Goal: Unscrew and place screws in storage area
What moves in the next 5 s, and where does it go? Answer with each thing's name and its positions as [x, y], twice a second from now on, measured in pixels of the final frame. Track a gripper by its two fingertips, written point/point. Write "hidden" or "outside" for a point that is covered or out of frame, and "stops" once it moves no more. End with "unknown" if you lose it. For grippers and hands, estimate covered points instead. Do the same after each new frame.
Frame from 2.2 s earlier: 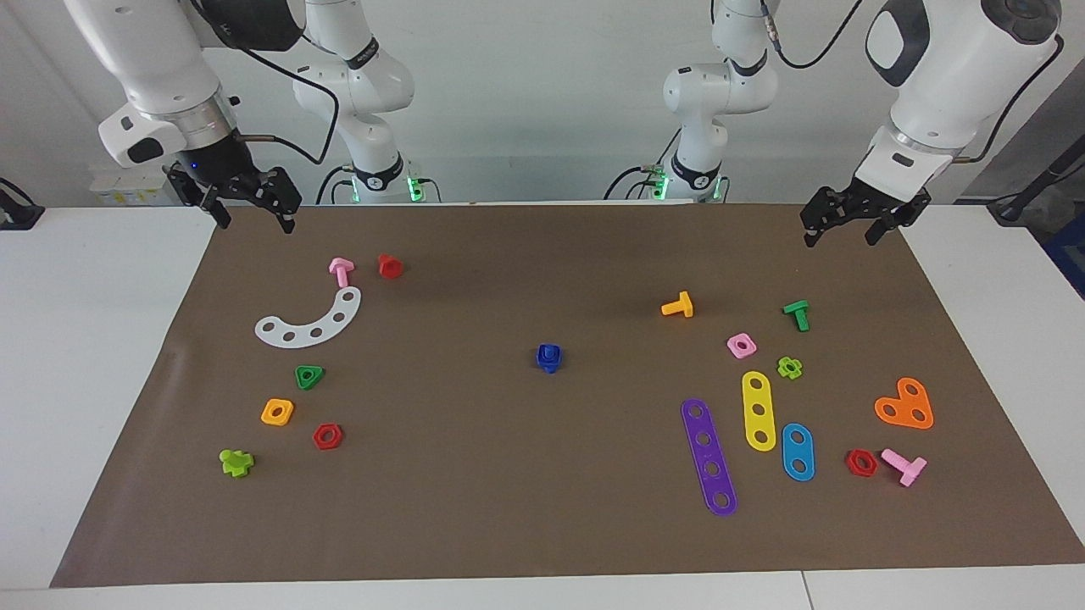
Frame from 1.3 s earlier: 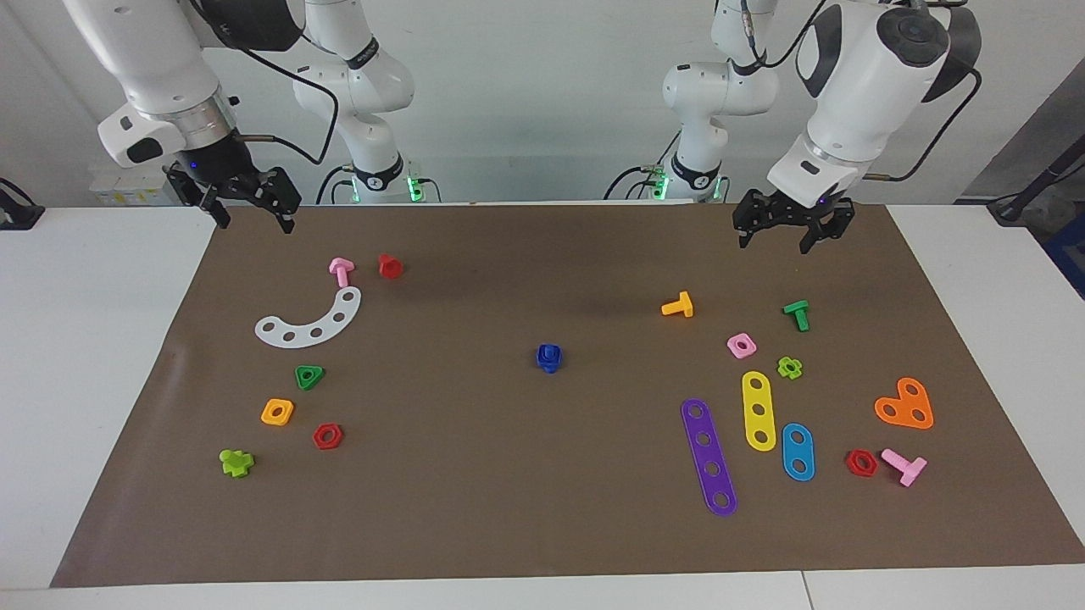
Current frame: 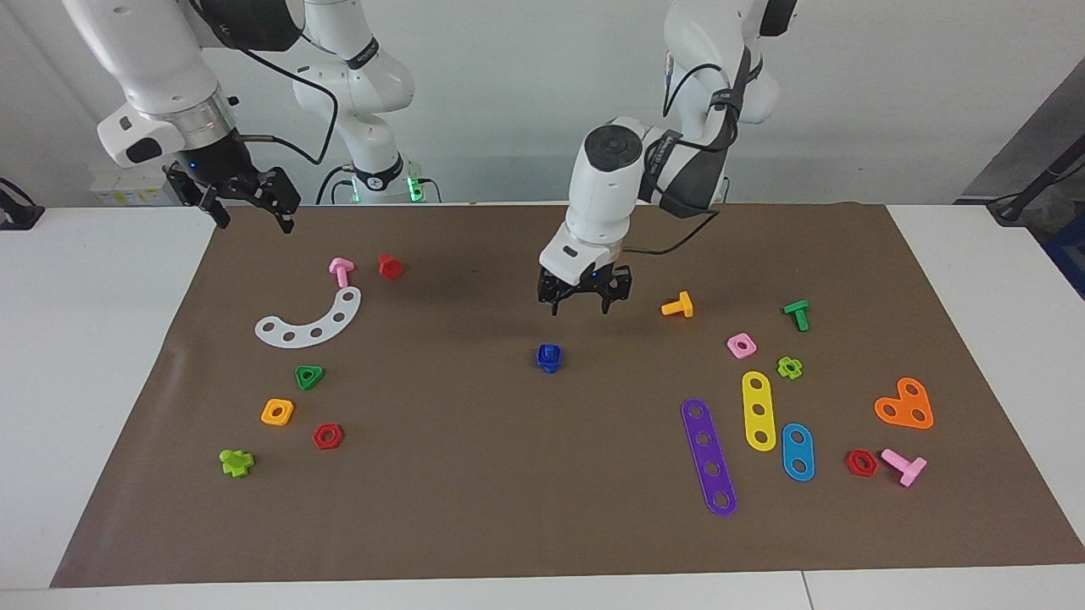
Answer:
robot's left gripper: [555, 312]/[602, 311] [534, 343]/[579, 341] [533, 355]/[577, 354] [526, 354]/[569, 354] [527, 357]/[567, 357] [529, 357]/[566, 357] stops

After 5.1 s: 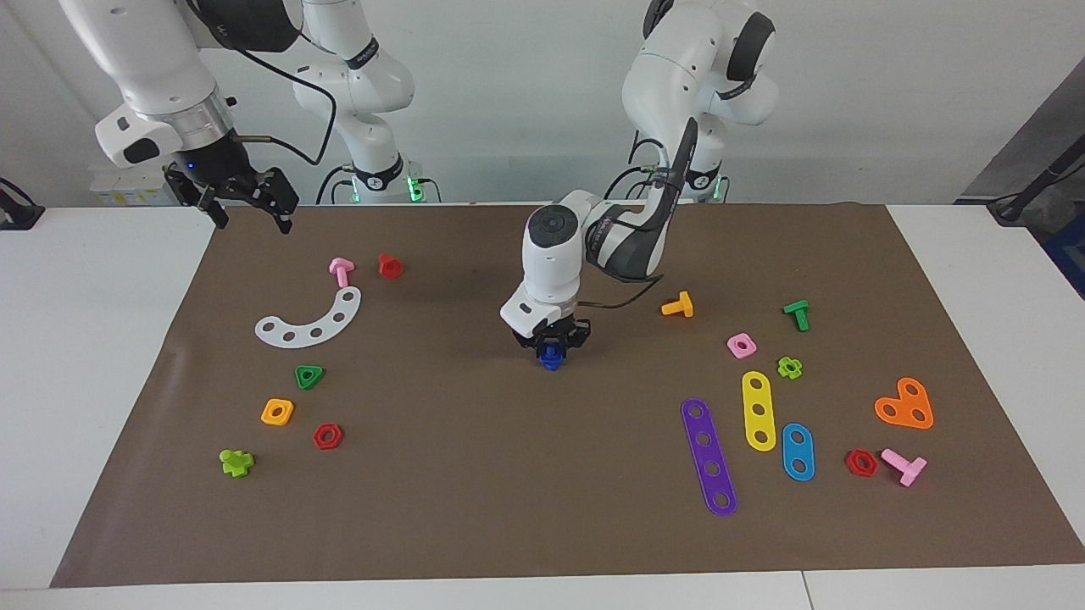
blue square nut: [551, 349] [552, 349] [554, 349] [566, 346] [593, 347] [674, 360] stops
robot's left gripper: [539, 355]/[561, 355] [540, 353]/[563, 353] [541, 352]/[564, 351] [539, 343]/[563, 343] [579, 349]/[604, 349] [662, 357]/[687, 361] [669, 350]/[697, 356] [743, 336]/[795, 340] [828, 276]/[883, 274] [821, 242]/[879, 239] [805, 257]/[861, 253]
robot's right gripper: [225, 223]/[284, 229] [224, 223]/[284, 229] [224, 223]/[284, 229] [224, 223]/[284, 229] [224, 223]/[284, 229] [259, 227]/[321, 230] [418, 285]/[474, 289] [510, 336]/[560, 337] [532, 354]/[569, 354] [538, 355]/[563, 355] [541, 355]/[559, 355]

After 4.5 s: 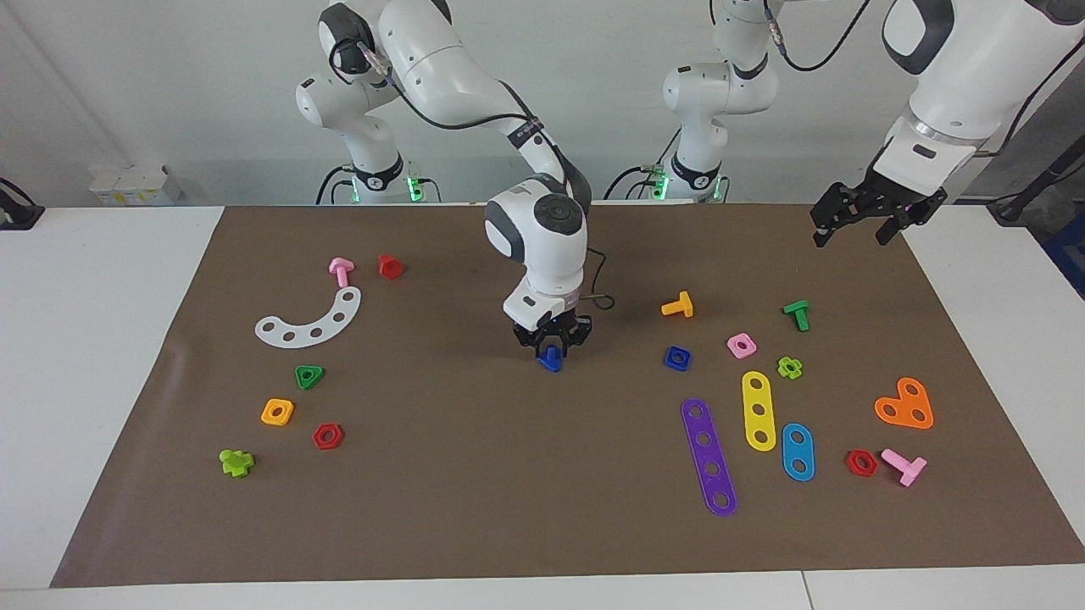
blue triangular-head screw: [549, 359] [549, 359] [548, 358] [468, 334] [397, 356] [347, 374] [352, 381] stops
robot's left gripper: [824, 241]/[882, 238] [805, 257]/[862, 253] [804, 255]/[860, 251] [803, 253]/[859, 250] [805, 255]/[862, 251] stops
robot's right gripper: [538, 355]/[563, 355] [541, 355]/[559, 355] [545, 355]/[554, 355] [462, 329]/[473, 329] [354, 363]/[365, 364] [341, 370]/[351, 371] [340, 374]/[352, 374] [316, 369]/[363, 370] [260, 303]/[317, 305] [223, 218]/[285, 223] [222, 225]/[282, 231]

